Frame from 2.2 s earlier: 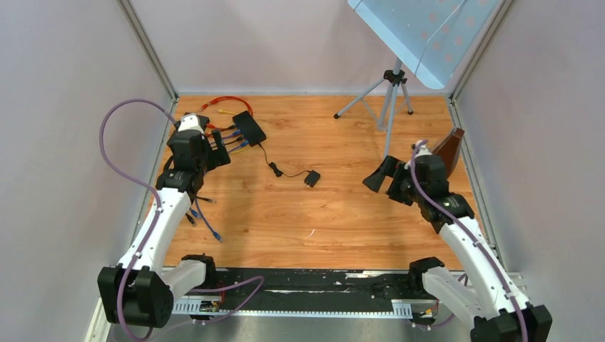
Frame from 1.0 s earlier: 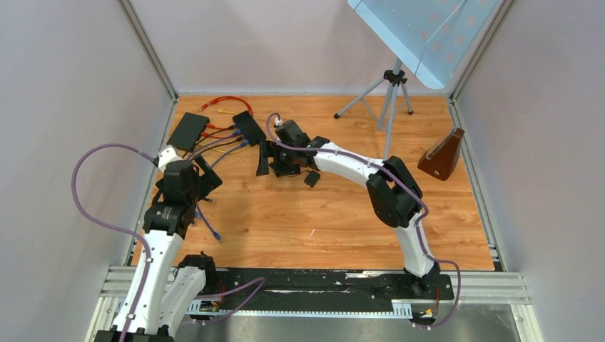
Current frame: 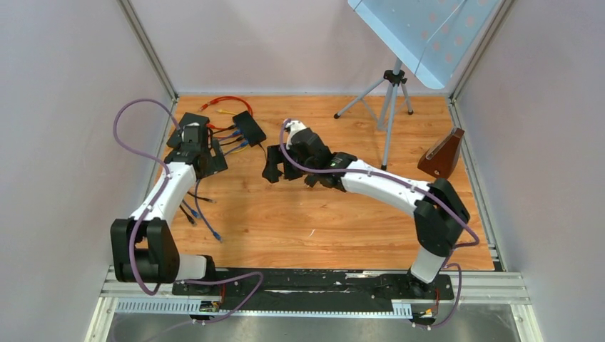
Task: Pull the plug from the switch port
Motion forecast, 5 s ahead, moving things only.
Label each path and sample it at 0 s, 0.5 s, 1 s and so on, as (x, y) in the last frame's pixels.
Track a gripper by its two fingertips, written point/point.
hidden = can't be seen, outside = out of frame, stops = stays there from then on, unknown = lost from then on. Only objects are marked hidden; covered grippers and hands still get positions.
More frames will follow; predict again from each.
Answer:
black network switch with blue ports: (249, 128) (249, 128) (249, 128) (251, 128) (254, 128) (254, 128) (254, 128) (254, 128) (256, 129) (259, 130) (259, 134)
black power plug: (261, 145) (261, 145) (261, 145) (267, 143) (271, 142) (271, 142) (271, 142) (271, 142) (275, 140) (280, 137) (281, 137)
blue ethernet cable: (206, 186) (206, 186) (206, 186) (227, 195) (252, 192) (261, 189) (261, 189) (261, 189) (269, 191) (280, 193) (291, 190)
blue ethernet cable: (199, 166) (199, 166) (199, 166) (199, 170) (201, 174) (201, 176) (201, 176) (201, 176) (216, 184) (235, 196) (252, 202)
black ethernet cable: (201, 171) (201, 171) (201, 171) (208, 174) (218, 176) (223, 177) (223, 177) (223, 177) (234, 181) (249, 187) (260, 190)
black ethernet cable: (194, 168) (194, 168) (194, 168) (194, 171) (197, 174) (198, 176) (198, 176) (198, 176) (213, 184) (233, 194) (250, 201)
robot's left gripper: (193, 177)/(219, 167) (203, 168)/(227, 163) (204, 166)/(227, 159) (224, 171)/(243, 163) (232, 177)/(255, 172) (192, 153)/(215, 144) (197, 165)/(217, 155) (192, 158)/(213, 147) (203, 163)/(222, 153) (229, 178)/(242, 172) (242, 189)/(247, 186)
robot's right gripper: (265, 174)/(287, 168) (276, 178)/(298, 172) (286, 174)/(308, 170) (288, 174)/(310, 170) (292, 177)/(315, 174) (291, 178)/(314, 176) (290, 177)/(313, 175) (288, 180)/(311, 177) stops

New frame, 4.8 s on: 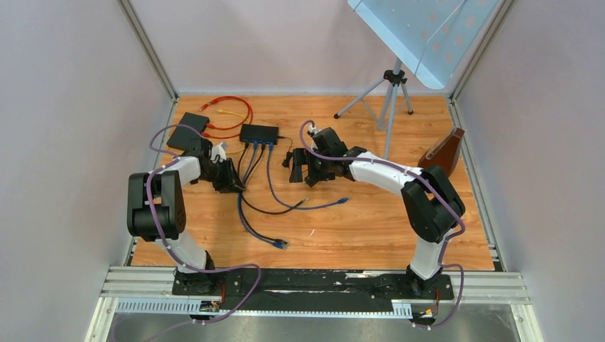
blue ethernet cable: (291, 190) (291, 190) (291, 190) (291, 190) (291, 190) (293, 191) (295, 194) (295, 194) (296, 193) (304, 189) (309, 186)
blue ethernet cable: (251, 202) (254, 203) (256, 203) (256, 203) (256, 203) (257, 205) (257, 208) (257, 208) (258, 208) (267, 210) (280, 213)
black ethernet cable: (259, 190) (261, 190) (266, 186) (266, 186) (265, 188) (261, 194) (256, 199) (258, 199) (260, 199) (277, 197) (292, 197)
black ethernet cable: (250, 201) (251, 201) (253, 200) (253, 200) (253, 200) (252, 202) (249, 205) (250, 205) (252, 205) (263, 208) (277, 211)
robot's left gripper: (241, 190)/(246, 188) (243, 186)/(244, 186) (245, 181)/(250, 179) (224, 191)/(241, 184) (206, 184)/(229, 173) (206, 186)/(229, 175) (202, 189)/(225, 177) (205, 189)/(228, 177) (226, 194)/(246, 184) (251, 187)/(265, 184) (269, 196)/(281, 197)
robot's right gripper: (292, 180)/(315, 179) (289, 182)/(310, 181) (283, 191)/(297, 190) (268, 203)/(279, 200) (263, 207)/(273, 202) (257, 221)/(261, 218) (237, 220)/(244, 218) (241, 215)/(255, 210) (286, 185)/(303, 186) (291, 183)/(308, 185) (301, 184)/(318, 186)

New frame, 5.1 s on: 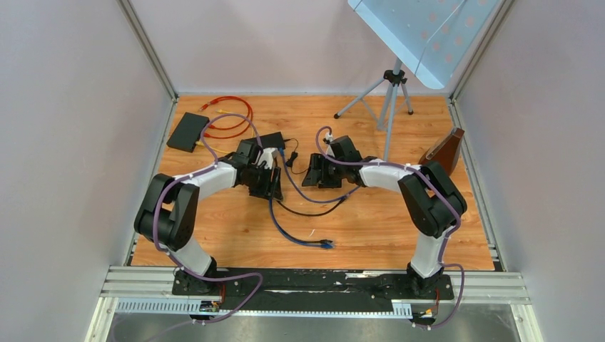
black network switch with blue ports: (266, 144) (265, 147) (265, 150) (265, 150) (265, 150) (268, 153) (282, 165) (310, 183) (322, 185) stops
black power plug: (287, 140) (288, 145) (287, 150) (287, 151) (287, 151) (291, 155) (305, 168) (334, 190) (345, 193) stops
black power adapter: hidden (315, 178) (319, 178) (319, 178) (319, 178) (319, 178) (321, 182) (347, 204) (364, 208) hidden hidden
blue ethernet cable: (310, 186) (310, 196) (301, 216) (297, 220) (297, 220) (299, 223) (307, 234) (328, 258) (335, 261) stops
blue ethernet cable: (284, 214) (280, 213) (274, 218) (270, 220) (270, 220) (272, 223) (279, 236) (296, 258) (302, 263) stops
black ethernet cable: (295, 197) (289, 204) (278, 213) (276, 214) (276, 214) (278, 218) (285, 231) (304, 256) (313, 259) stops
black ethernet cable: (281, 212) (277, 212) (270, 217) (267, 219) (267, 219) (268, 222) (276, 234) (297, 254) (302, 257) stops
robot's left gripper: (270, 198)/(283, 200) (253, 194)/(275, 195) (241, 186)/(265, 184) (232, 158)/(254, 152) (240, 156)/(259, 149) (247, 153)/(263, 148) (265, 166)/(280, 164) (294, 186)/(309, 184) (292, 196)/(312, 192) (269, 207)/(292, 206) (278, 229)/(298, 229)
robot's right gripper: (303, 185)/(319, 186) (304, 211)/(313, 211) (299, 246)/(308, 245) (293, 175)/(309, 174) (290, 149)/(302, 151) (277, 151)/(287, 152) (293, 167)/(304, 169) (322, 187)/(335, 189) (335, 186)/(353, 189) (341, 220)/(356, 223) (329, 258)/(346, 261)

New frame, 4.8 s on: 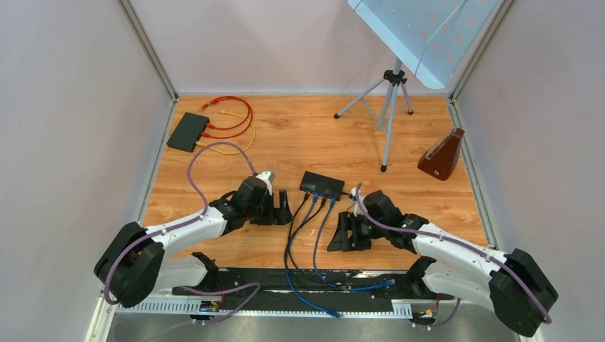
blue ethernet cable: (335, 261) (335, 261) (339, 264) (339, 265) (339, 265) (339, 265) (339, 265) (340, 265) (340, 265) (340, 265) (343, 270)
blue ethernet cable: (302, 263) (303, 266) (316, 274) stops
black ethernet cable: (313, 259) (314, 259) (329, 258) (329, 258) (329, 258) (329, 258) (329, 258) (329, 258) (331, 259) stops
black ethernet cable: (302, 257) (306, 259) (321, 266) (321, 266) (321, 266) (321, 266) (321, 266) (321, 268) (322, 271) (322, 271) (325, 277)
robot's left gripper: (271, 218)/(293, 218) (291, 239)/(308, 241) (307, 250)/(325, 251) (268, 219)/(293, 218) (271, 203)/(297, 203) (270, 195)/(295, 197) (264, 194)/(291, 193) (253, 199)/(279, 194) (258, 200)/(284, 198) (286, 174)/(310, 177) (304, 183)/(318, 184)
robot's right gripper: (328, 249)/(342, 249) (334, 243)/(352, 248) (354, 217)/(371, 226) (354, 198)/(374, 203) (374, 203)/(392, 208) (362, 183)/(379, 191) (312, 216)/(321, 217) (310, 224)/(318, 224) (312, 227)/(325, 226) (344, 185)/(356, 190) (337, 186)/(346, 189)

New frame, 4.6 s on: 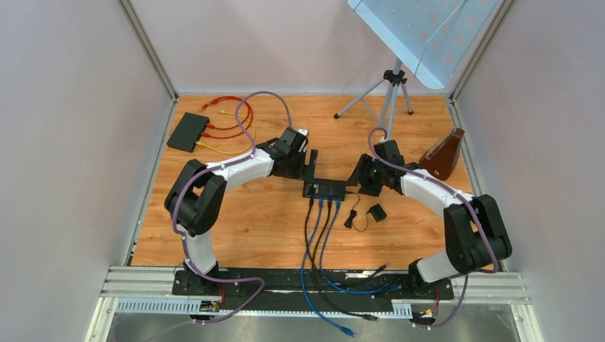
black network switch with blue ports: (324, 189) (325, 195) (325, 202) stops
black power plug: (349, 193) (350, 198) (350, 204) stops
blue ethernet cable: (340, 265) (343, 271) (346, 277) stops
blue ethernet cable: (315, 274) (316, 279) (318, 284) stops
black ethernet cable: (331, 259) (334, 263) (336, 268) stops
black ethernet cable: (322, 271) (326, 278) (329, 285) stops
robot's left gripper: (290, 175)/(312, 178) (306, 185)/(319, 185) (304, 203)/(319, 204) (296, 177)/(318, 188) (306, 166)/(321, 187) (314, 157)/(328, 179) (324, 170)/(329, 196) (323, 190)/(321, 214) (323, 192)/(320, 216) stops
robot's right gripper: (346, 185)/(358, 191) (336, 187)/(345, 190) (337, 199)/(349, 202) (355, 178)/(371, 184) (359, 181)/(371, 202) (351, 189)/(361, 213) (345, 191)/(353, 215) (346, 192)/(353, 215) (346, 192)/(353, 215) (349, 195)/(353, 214) (348, 202)/(350, 209)

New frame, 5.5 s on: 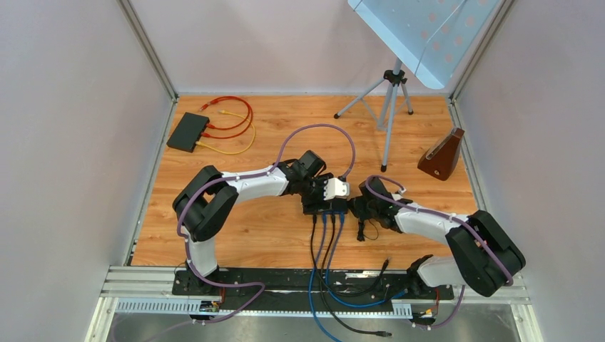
black power plug: (352, 205) (352, 205) (352, 204) (353, 203) (356, 203) (355, 205) (355, 200) (355, 202) (358, 203) (360, 203) (365, 199)
robot's right gripper: (348, 203)/(349, 206) (349, 204)/(349, 206) (349, 204)/(349, 205) (349, 203)/(350, 205) (355, 201)/(355, 202) (353, 204)/(353, 206) (353, 199)/(354, 200) (352, 205)/(352, 206) (356, 205)/(357, 206) (357, 203)/(357, 204) (363, 199)/(363, 200)

